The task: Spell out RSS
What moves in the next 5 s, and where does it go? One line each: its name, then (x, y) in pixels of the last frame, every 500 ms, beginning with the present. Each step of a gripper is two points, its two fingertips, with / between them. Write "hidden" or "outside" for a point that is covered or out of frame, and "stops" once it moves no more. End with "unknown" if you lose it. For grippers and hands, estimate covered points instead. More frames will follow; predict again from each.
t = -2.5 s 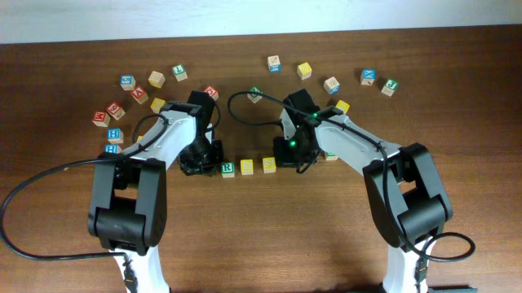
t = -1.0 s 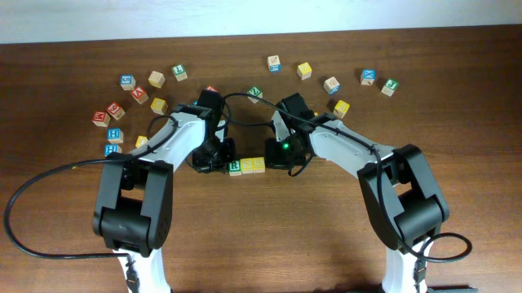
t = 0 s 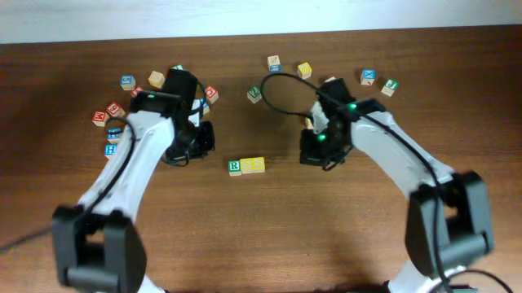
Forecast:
robot's left gripper: (204, 154)/(204, 154) (196, 165)/(196, 165) (212, 188)/(212, 188) (213, 195)/(213, 195) (218, 195)/(218, 195) (217, 204)/(217, 204) (223, 204)/(223, 204) (222, 209)/(222, 209) (230, 199)/(230, 199) (232, 183)/(232, 183) (232, 180)/(232, 180)
robot's right gripper: (300, 160)/(300, 160) (305, 156)/(307, 156) (295, 143)/(330, 147) (295, 143)/(330, 147) (295, 143)/(330, 147) (295, 143)/(330, 146) (295, 142)/(330, 145) (295, 141)/(330, 144) (296, 146)/(332, 150) stops

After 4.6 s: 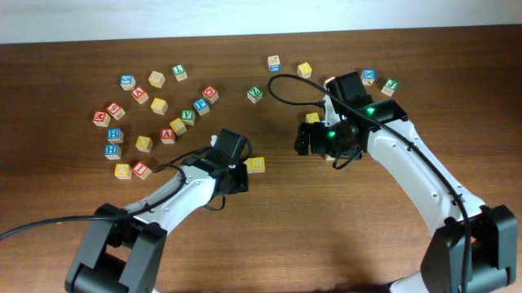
robot's left gripper: (233, 182)/(233, 182) (232, 180)/(232, 180) (232, 180)/(232, 180) (206, 166)/(206, 166) (219, 169)/(219, 169) (223, 166)/(223, 166) (227, 165)/(227, 165) (228, 165)/(228, 165) (225, 165)/(225, 165) (195, 159)/(205, 156) (177, 171)/(216, 160)
robot's right gripper: (296, 146)/(332, 150) (296, 146)/(332, 150) (296, 146)/(332, 150) (294, 152)/(295, 152) (270, 163)/(270, 163) (264, 164)/(265, 164) (268, 163)/(268, 163) (269, 163)/(269, 163) (270, 163)/(270, 163) (296, 158)/(296, 158) (332, 178)/(333, 178)

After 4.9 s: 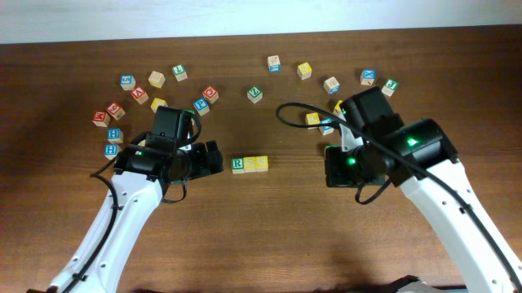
robot's right gripper: (330, 175)/(330, 175) (337, 196)/(358, 195) (331, 207)/(376, 207) (330, 191)/(374, 188) (368, 184)/(411, 185) (353, 193)/(393, 183) (354, 182)/(395, 167) (352, 179)/(394, 163) (355, 177)/(396, 168) (357, 180)/(398, 173) (358, 180)/(400, 173)

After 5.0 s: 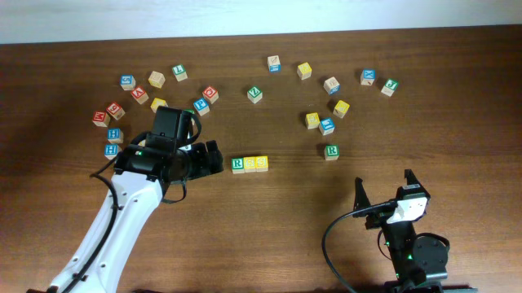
robot's left gripper: (177, 171)/(216, 160) (177, 171)/(216, 160) (177, 171)/(216, 160) (170, 181)/(210, 175) (158, 203)/(197, 202) (152, 179)/(193, 184) (133, 187)/(177, 185) (128, 189)/(171, 184) stops

